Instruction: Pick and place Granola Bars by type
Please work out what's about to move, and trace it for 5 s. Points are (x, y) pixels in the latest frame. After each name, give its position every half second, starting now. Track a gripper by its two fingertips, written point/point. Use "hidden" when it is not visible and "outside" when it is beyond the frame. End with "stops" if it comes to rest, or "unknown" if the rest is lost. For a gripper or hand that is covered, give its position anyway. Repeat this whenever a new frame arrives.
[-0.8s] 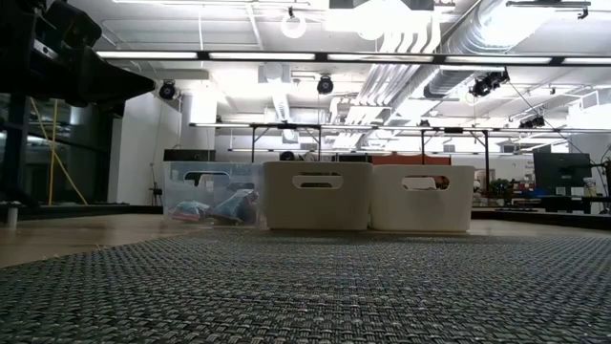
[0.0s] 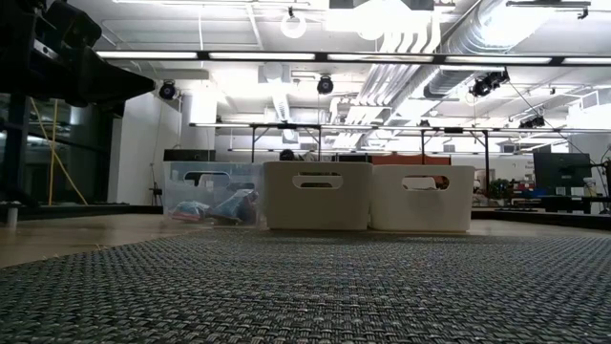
wrapped granola bar: hidden hidden hidden hidden hidden hidden (297, 114) (306, 164) (308, 179) hidden hidden
robot's right gripper: outside outside outside outside outside outside (287, 93)/(293, 98) (301, 168)/(309, 172) (304, 172)/(313, 177) (298, 169)/(318, 180) (301, 109)/(310, 116)

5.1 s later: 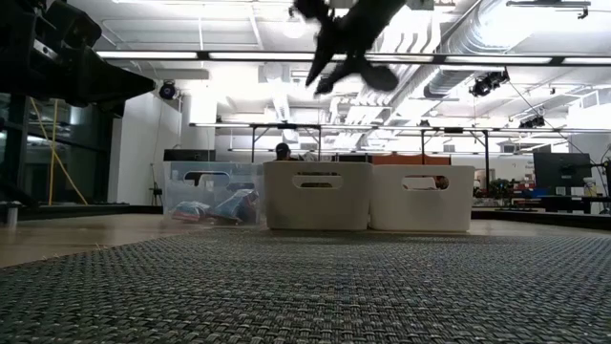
robot's right gripper: (306, 89)/(312, 94) (344, 5)/(344, 5) (392, 13)/(392, 13) outside outside (467, 25)/(467, 25) (477, 89)/(477, 89) (502, 134)/(502, 134) (497, 152)/(497, 152) (490, 156)/(490, 156) (489, 156)/(489, 156)

